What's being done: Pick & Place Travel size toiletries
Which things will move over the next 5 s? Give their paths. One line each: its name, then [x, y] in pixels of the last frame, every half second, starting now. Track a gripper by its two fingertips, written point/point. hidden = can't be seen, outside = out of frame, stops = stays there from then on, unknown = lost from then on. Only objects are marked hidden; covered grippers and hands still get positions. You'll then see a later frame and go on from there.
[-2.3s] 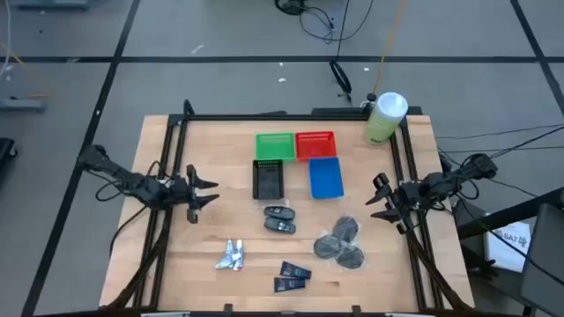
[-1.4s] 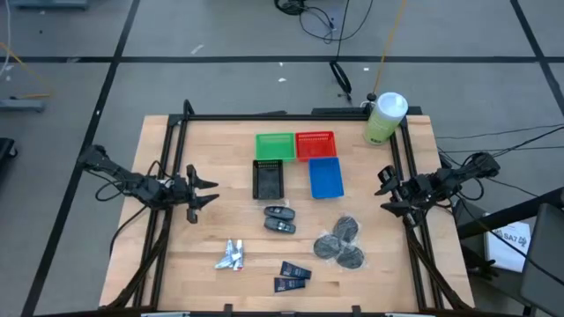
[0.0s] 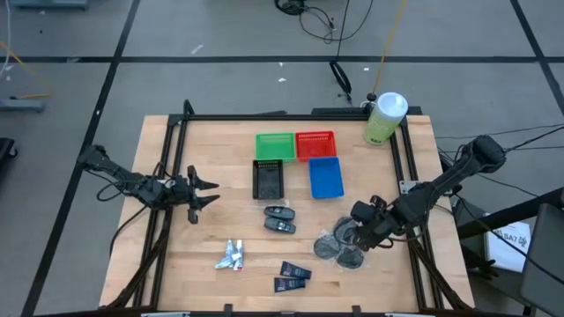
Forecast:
round black pad in clear wrap: [345, 230] [346, 229] [347, 229] [346, 230] [345, 235] [344, 240] [339, 237] [333, 228] [324, 206] [316, 178] [311, 154]
round black pad in clear wrap: [327, 247] [327, 247] [327, 247] [327, 247] [326, 253] [325, 259] stops
robot's right gripper: [353, 230]/[357, 220] [354, 229]/[358, 220] [358, 229]/[363, 220] [356, 230]/[360, 223] [353, 230]/[355, 226] [353, 230]/[353, 230] [348, 228]/[348, 228] [342, 219]/[342, 219] [335, 197]/[335, 197] [329, 169]/[329, 169] [322, 145]/[322, 145]

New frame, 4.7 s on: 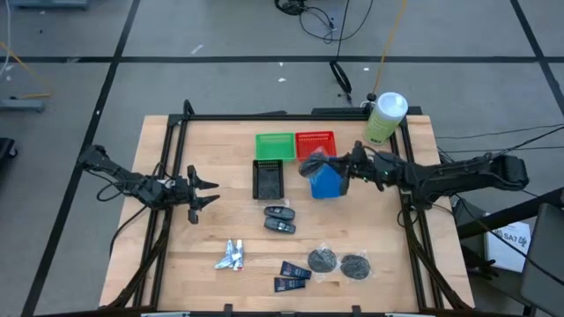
round black pad in clear wrap: [312, 166] [310, 146] [311, 141] [313, 140] [315, 140] [320, 143] [312, 148] stops
robot's right gripper: [324, 159]/[324, 159] [321, 140]/[321, 140] [322, 137]/[322, 137] [324, 137]/[324, 136] [324, 136]/[325, 136] [322, 139]/[326, 135] [313, 144]/[316, 140] [306, 153]/[308, 148] [310, 215]/[305, 210] [340, 271]/[332, 267] [334, 264]/[331, 258]

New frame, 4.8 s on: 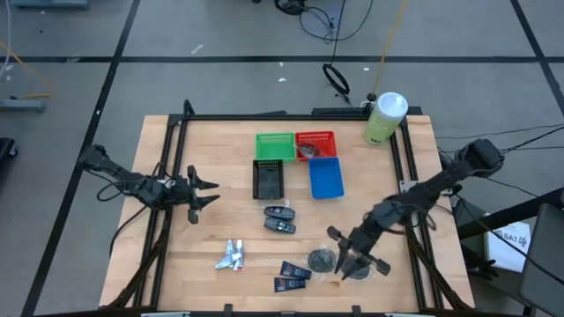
round black pad in clear wrap: [355, 267] [355, 267] [354, 267] [351, 260] [347, 248] [345, 243] [342, 239] [340, 236] [336, 231] [331, 213] [325, 195]
robot's right gripper: [342, 279]/[336, 274] [342, 255]/[342, 249] [350, 278]/[350, 266] [353, 271]/[352, 258] [344, 248]/[344, 236] [342, 243]/[342, 241] [342, 242]/[342, 242] [340, 241]/[340, 241] [335, 238]/[335, 237] [329, 217]/[329, 217] [327, 193]/[327, 193]

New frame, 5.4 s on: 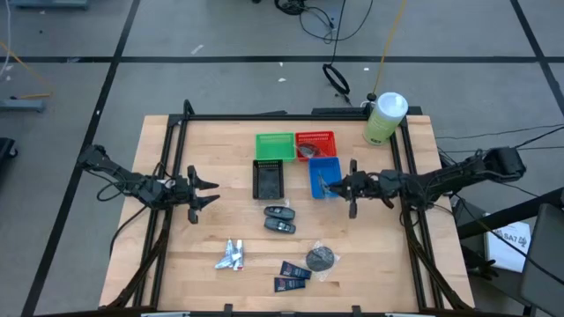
round black pad in clear wrap: [322, 183] [325, 171] [328, 156] [330, 144] [325, 137] [318, 129] [318, 133] [318, 139] [319, 146] stops
robot's right gripper: [325, 186]/[325, 186] [326, 167]/[326, 167] [329, 152]/[329, 152] [331, 144]/[331, 144] [325, 136]/[325, 136] [319, 128]/[319, 128] [317, 134]/[317, 134] [317, 138]/[317, 138] [319, 145]/[319, 145] [316, 147]/[318, 144] [308, 148]/[310, 142]

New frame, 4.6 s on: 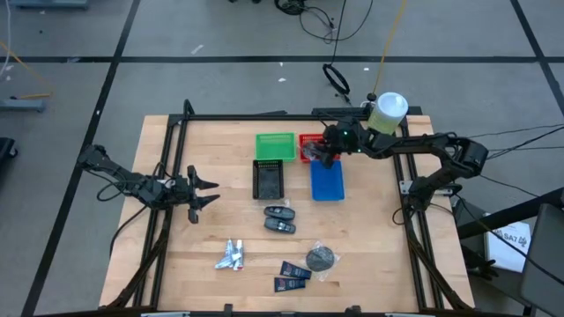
round black pad in clear wrap: [320, 259] [320, 259] [320, 259] [320, 259] [320, 259] [318, 258] [326, 249] stops
robot's right gripper: [314, 147]/[316, 143] [306, 152]/[308, 146] [306, 197]/[303, 188] [320, 246]/[315, 227] [321, 261]/[317, 244] [325, 266]/[321, 248] [331, 256]/[329, 243] [331, 253]/[330, 246] [331, 251]/[330, 247] [329, 253]/[328, 249] [327, 251]/[327, 251]

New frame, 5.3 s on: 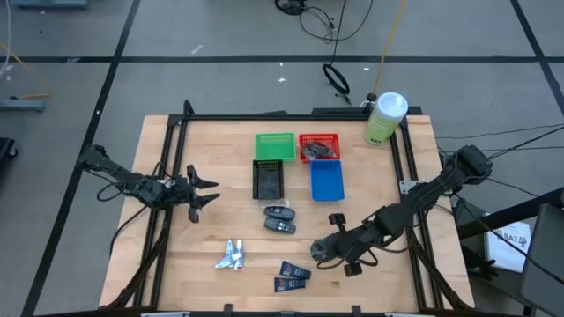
round black pad in clear wrap: [323, 250] [318, 224] [313, 203] [312, 201] [312, 199] [309, 177] [308, 147] [322, 142] [324, 143] [325, 146] [323, 152]
robot's right gripper: [327, 251]/[327, 251] [321, 225]/[321, 225] [316, 203]/[316, 203] [316, 202]/[316, 202] [316, 202]/[316, 202] [309, 186]/[309, 186] [309, 147]/[309, 147] [325, 148]/[325, 148] [327, 144]/[327, 144] [328, 145]/[328, 145] [321, 149]/[324, 143]

